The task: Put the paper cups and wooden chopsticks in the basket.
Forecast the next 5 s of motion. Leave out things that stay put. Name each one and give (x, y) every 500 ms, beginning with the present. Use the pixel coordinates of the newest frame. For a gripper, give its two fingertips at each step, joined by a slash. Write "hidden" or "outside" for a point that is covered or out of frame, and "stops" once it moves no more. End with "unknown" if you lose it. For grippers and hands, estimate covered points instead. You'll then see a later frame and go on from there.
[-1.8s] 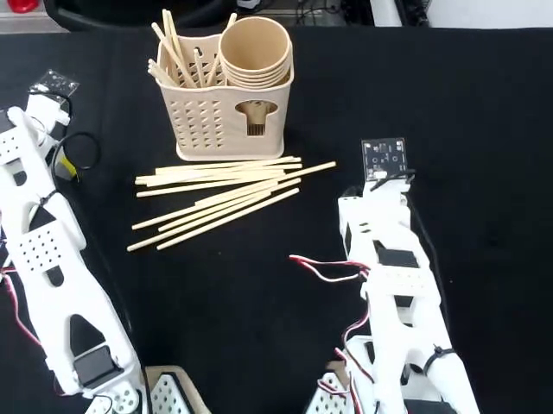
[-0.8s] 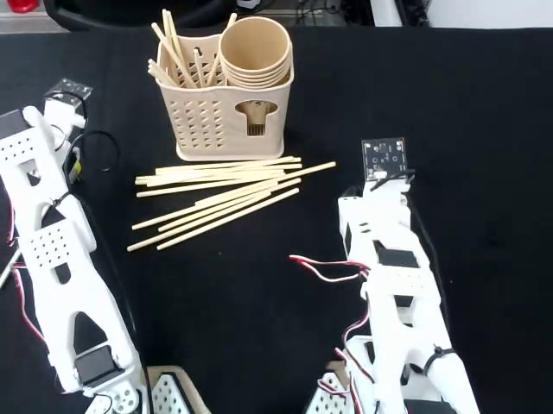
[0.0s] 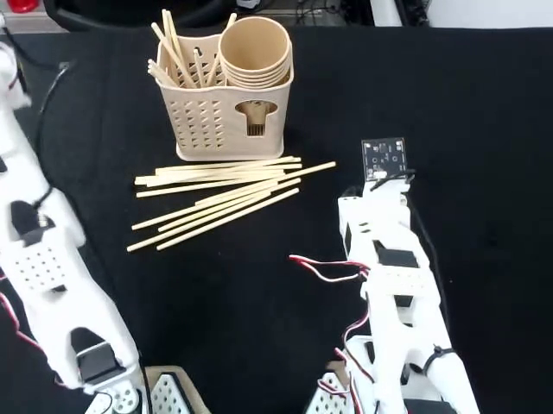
wooden chopstick: hidden (93, 50) (116, 103) (114, 179) (107, 60) (139, 33) (148, 27) (163, 33) (177, 56) (181, 72) (183, 77)
left gripper: (14, 122)/(4, 119) (76, 10)/(64, 9) (92, 3)/(79, 7) (107, 99)/(93, 101) (88, 26)/(73, 28) (117, 4)/(100, 5) (116, 0)/(99, 0) (129, 0)/(112, 0) (157, 0)/(133, 0) (161, 7)/(121, 11) (173, 138)/(141, 125)

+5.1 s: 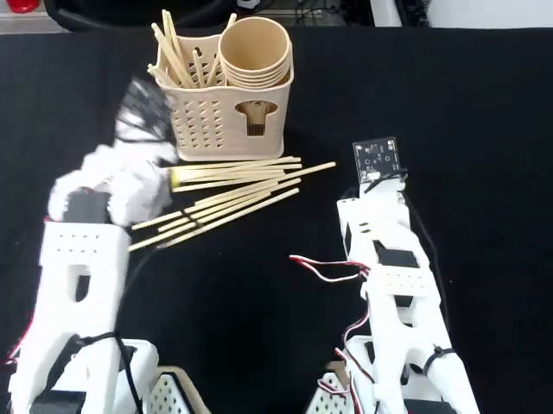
wooden chopstick: (205, 205) (205, 205) (206, 207) (202, 216) (169, 258) (130, 271) (99, 279) (102, 267) (102, 263) (98, 274) (97, 276)
wooden chopstick: (230, 204) (230, 204) (230, 205) (223, 212) (199, 246) (156, 253) (121, 259) (122, 263) (121, 259) (128, 253) (128, 254)
wooden chopstick: (228, 219) (228, 219) (229, 211) (219, 220) (206, 249) stops
wooden chopstick: (200, 222) (200, 222) (199, 217) (195, 227) (182, 257) stops
left gripper: (177, 179)/(150, 160) (212, 229)/(190, 204) (214, 227)/(198, 204) (204, 236)/(195, 217) (171, 270)/(163, 257) (127, 285)/(120, 273) (100, 289)/(93, 279) (145, 253)/(137, 243) (175, 234)/(165, 223) (182, 229)/(172, 218) (182, 232)/(173, 221)

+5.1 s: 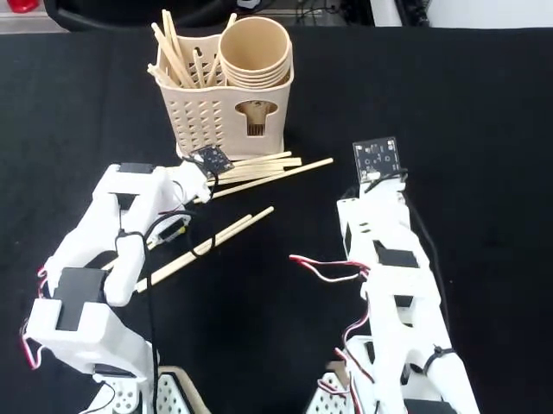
wooden chopstick: (97, 276) (83, 273) (79, 271) (77, 273) (75, 275) (73, 278) (71, 281) (71, 281) (71, 281) (70, 277) (67, 267)
wooden chopstick: (128, 254) (102, 270) (93, 275) (90, 281) (88, 287) (85, 292) (77, 295) (77, 294) (77, 293) stops
left gripper: (181, 233)/(173, 222) (159, 235)/(151, 226) (154, 237)/(143, 224) (147, 246)/(136, 229) (141, 254)/(128, 233) (135, 262)/(121, 238) (145, 258)/(129, 235) (145, 256)/(130, 236) (143, 254)/(132, 237) (142, 248)/(134, 236) (139, 239)/(130, 226)

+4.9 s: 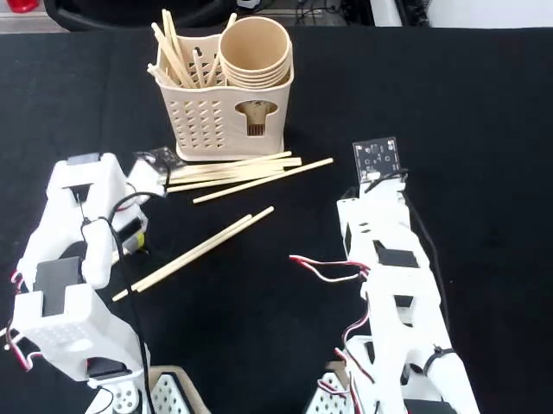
wooden chopstick: (69, 273) (60, 243) (56, 250) stops
left gripper: (142, 244)/(133, 233) (130, 217)/(118, 199) (121, 214)/(108, 195) (117, 220)/(102, 199) (115, 228)/(100, 204) (98, 232)/(87, 211) (105, 240)/(96, 216) (111, 243)/(102, 219) (104, 227)/(97, 210) (107, 216)/(99, 204) (113, 208)/(103, 195)

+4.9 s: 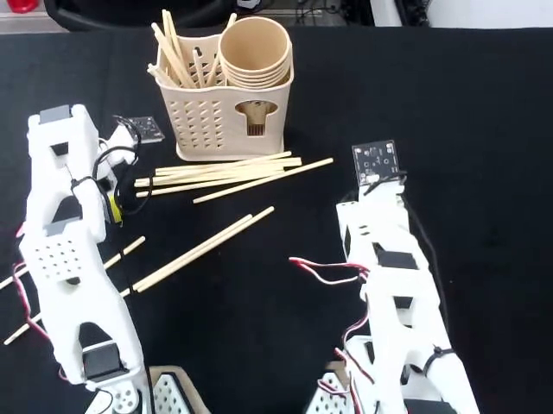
wooden chopstick: (56, 250) hidden hidden hidden (116, 26) (163, 30) (177, 49) (192, 67) (195, 71) stops
left gripper: (117, 222)/(106, 208) (100, 155)/(89, 145) (83, 88)/(72, 81) (70, 31)/(59, 29) (87, 4)/(74, 4) (129, 7)/(114, 6) (151, 59)/(128, 47) (173, 110)/(142, 88) (154, 208)/(131, 187) (149, 249)/(129, 228) (144, 261)/(131, 240)

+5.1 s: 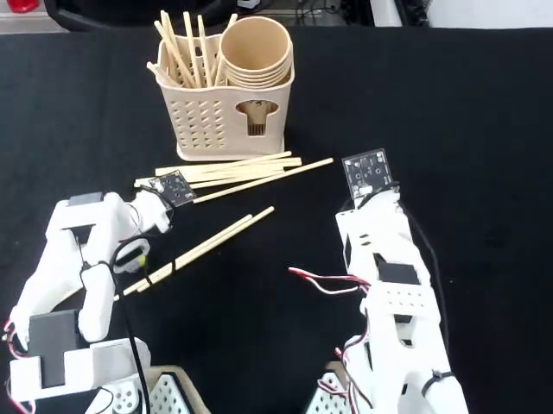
wooden chopstick: (74, 290) (73, 294) hidden (99, 30) (137, 35) (193, 51) (217, 93) (217, 100) stops
left gripper: (143, 262)/(131, 241) (144, 264)/(135, 250) (136, 224)/(127, 215) (91, 64)/(75, 61) (113, 0)/(95, 0) (171, 0)/(150, 0) (193, 31)/(159, 26) (204, 162)/(178, 141) (231, 208)/(211, 185) (250, 235)/(235, 212) (252, 230)/(239, 212)

